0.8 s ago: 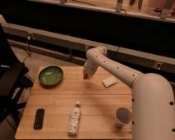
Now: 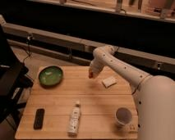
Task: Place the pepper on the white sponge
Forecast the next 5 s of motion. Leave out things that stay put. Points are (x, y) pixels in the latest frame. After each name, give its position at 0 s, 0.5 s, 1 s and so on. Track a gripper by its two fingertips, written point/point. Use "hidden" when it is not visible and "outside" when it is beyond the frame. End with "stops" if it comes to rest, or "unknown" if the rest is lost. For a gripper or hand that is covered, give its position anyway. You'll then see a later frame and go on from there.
small red pepper: (91, 75) (94, 75) (97, 75) (100, 74) (102, 75) (104, 75) (104, 75) (105, 75) stops
robot's right gripper: (92, 77)/(91, 76) (95, 77)/(94, 76) (98, 77)/(97, 76) (100, 77)/(100, 76) (103, 77)/(103, 76) (105, 77)/(104, 76) (105, 77)/(105, 77) stops

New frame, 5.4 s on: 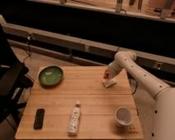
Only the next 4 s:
robot's right gripper: (107, 78)/(106, 77) (107, 78)/(106, 77) (107, 78)/(107, 77) (107, 78)/(107, 77) (108, 78)/(107, 77) (109, 80)/(107, 76) (109, 80)/(106, 76) (110, 82)/(106, 74) (110, 82)/(106, 74)

